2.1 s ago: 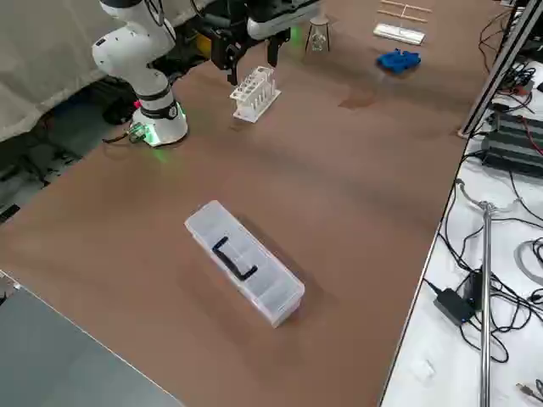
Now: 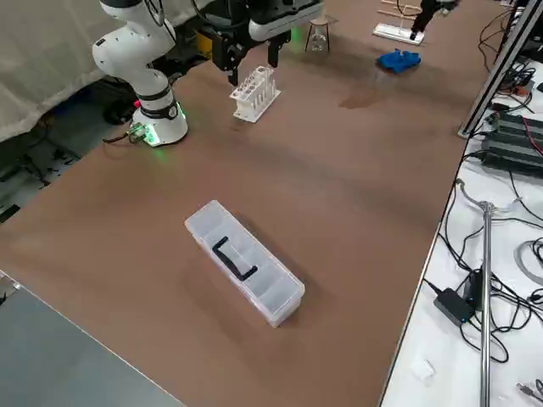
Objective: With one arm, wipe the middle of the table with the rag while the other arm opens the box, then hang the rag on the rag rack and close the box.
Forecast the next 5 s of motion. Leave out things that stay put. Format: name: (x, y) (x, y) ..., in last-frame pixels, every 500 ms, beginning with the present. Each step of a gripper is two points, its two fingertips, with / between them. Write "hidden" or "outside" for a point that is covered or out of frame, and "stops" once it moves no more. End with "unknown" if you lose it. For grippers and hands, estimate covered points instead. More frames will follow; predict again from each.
blue rag: (398, 60) (398, 61) (397, 61) (392, 66) (380, 78) (368, 87) (355, 94) (344, 99) (347, 101) (350, 103) (361, 92)
robot's left gripper: (413, 37)/(421, 29) (406, 55)/(414, 48) (406, 64)/(410, 60) (400, 68)/(401, 67) (384, 85)/(386, 84) (368, 92)/(370, 91) (358, 94)/(360, 93) (345, 98)/(347, 97) (345, 104)/(347, 103) (359, 104)/(360, 103) (385, 97)/(386, 96)
robot's right gripper: (235, 82)/(272, 65) (238, 82)/(274, 65) (241, 77)/(277, 59) (242, 76)/(277, 59) (255, 70)/(287, 53) (259, 69)/(290, 51) (261, 70)/(292, 52) (262, 72)/(293, 55) (263, 78)/(293, 61) (270, 112)/(296, 95) (273, 185)/(285, 178)

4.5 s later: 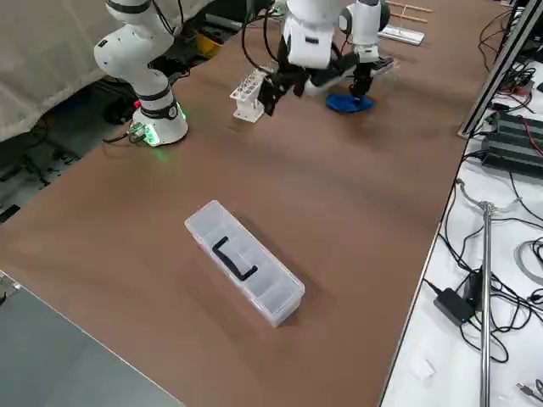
blue rag: (350, 103) (361, 92) (372, 80) (377, 76) (373, 83) (368, 89) (361, 93) (377, 84) (395, 67) (400, 35) (405, 3)
clear plastic box with black handle: (244, 263) (244, 263) (244, 263) (244, 263) (244, 263) (242, 263) (240, 264) (234, 268) (228, 272) stops
robot's left gripper: (359, 104)/(360, 103) (385, 97)/(386, 96) (394, 80)/(395, 79) (391, 68)/(392, 67) (387, 81)/(389, 80) (371, 94)/(372, 93) (360, 96)/(362, 96) (384, 85)/(385, 84) (408, 63)/(409, 62) (420, 17)/(421, 16) outside
robot's right gripper: (270, 112)/(296, 95) (273, 185)/(285, 178) (270, 223)/(270, 223) (266, 239)/(266, 238) (262, 243)/(262, 243) (258, 242)/(258, 242) (238, 246)/(239, 246) (191, 271)/(191, 271) (196, 268)/(196, 268) (235, 231)/(239, 228) (291, 159)/(313, 137)

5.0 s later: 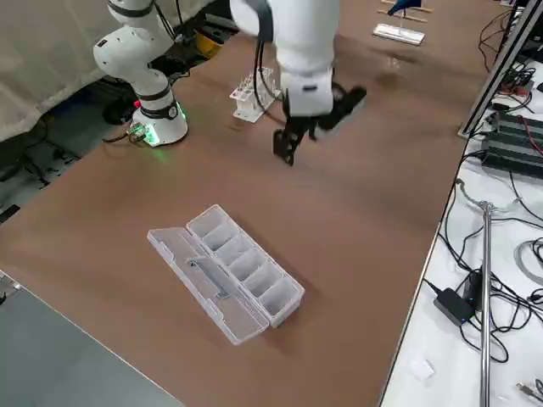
robot's left gripper: outside outside (422, 3)/(423, 2) (425, 3)/(426, 0) (424, 5)/outside outside outside outside outside stops
robot's right gripper: (291, 159)/(313, 137) (297, 94)/(320, 73) (291, 92)/(315, 70) (296, 92)/(317, 70) (294, 94)/(316, 73) (284, 104)/(307, 83) (181, 163)/(193, 153) (118, 236)/(118, 236) (134, 277)/(134, 277) (166, 281)/(166, 281) (207, 259)/(207, 259)

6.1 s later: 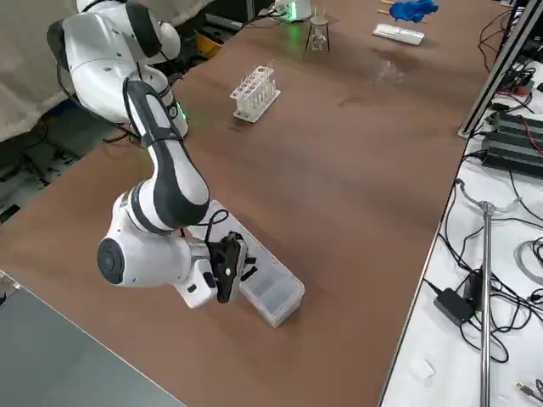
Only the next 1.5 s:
robot's right gripper: (252, 260)/(252, 259) (260, 244)/(261, 244) (291, 164)/(296, 155) (299, 115)/(320, 92)

